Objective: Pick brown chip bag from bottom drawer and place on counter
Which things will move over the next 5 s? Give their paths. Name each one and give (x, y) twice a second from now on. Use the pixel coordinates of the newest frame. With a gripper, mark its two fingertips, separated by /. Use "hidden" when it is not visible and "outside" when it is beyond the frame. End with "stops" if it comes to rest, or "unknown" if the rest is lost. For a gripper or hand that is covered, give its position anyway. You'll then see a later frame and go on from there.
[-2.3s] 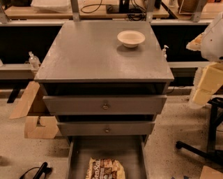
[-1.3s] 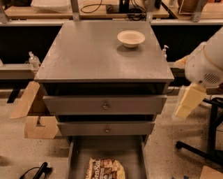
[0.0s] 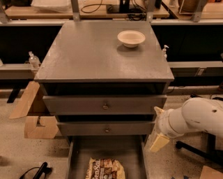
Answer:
robot gripper with yellow fingers: (155, 108)/(151, 150) (154, 106)/(149, 149) (144, 117)/(138, 158) (132, 130)/(125, 170) (124, 135)/(117, 174) (117, 141)/(110, 178) (110, 143)/(106, 177) (105, 144)/(102, 175) (103, 146)/(102, 177) (105, 152)/(104, 178) (109, 155)/(107, 178)

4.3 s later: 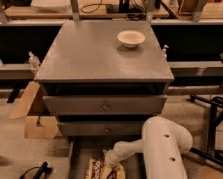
robot gripper with yellow fingers: (103, 150)/(103, 178) (108, 154)/(106, 178) (109, 156)/(107, 178) stops

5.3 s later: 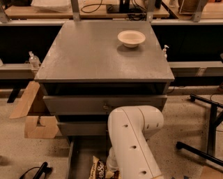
brown chip bag: (106, 176) (107, 175) (107, 174) hidden hidden (98, 156) (99, 156) hidden hidden hidden hidden
robot gripper with yellow fingers: (109, 159)/(107, 178) (109, 168)/(108, 178) (109, 171)/(108, 174) (108, 164)/(108, 167) (108, 157)/(107, 160) (101, 155)/(101, 158) (100, 154)/(99, 157) (101, 157)/(100, 160) (101, 159)/(101, 162) (102, 170)/(102, 173) (105, 170)/(104, 173)

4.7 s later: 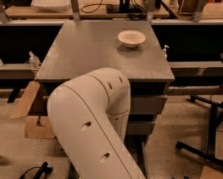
brown chip bag: hidden (107, 173) (110, 160) (114, 144) (118, 136) (120, 128) (117, 120) (117, 107) (119, 87) (117, 68) (106, 47)
robot gripper with yellow fingers: (102, 170)/(102, 173) (106, 170)/(105, 174) (110, 157)/(109, 161) (114, 141)/(112, 145) (118, 133)/(116, 137) (119, 124)/(117, 129) (118, 117)/(115, 121) (117, 104)/(115, 109) (119, 82)/(116, 87) (116, 62)/(113, 67) (104, 42)/(101, 46)

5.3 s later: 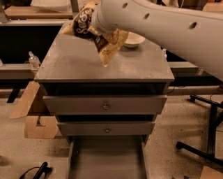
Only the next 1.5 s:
brown chip bag: (98, 32) (91, 25) (85, 21) (85, 22)
robot gripper with yellow fingers: (95, 27)/(93, 31) (89, 20)/(86, 24) (83, 15)/(81, 20) (86, 15)/(79, 21)

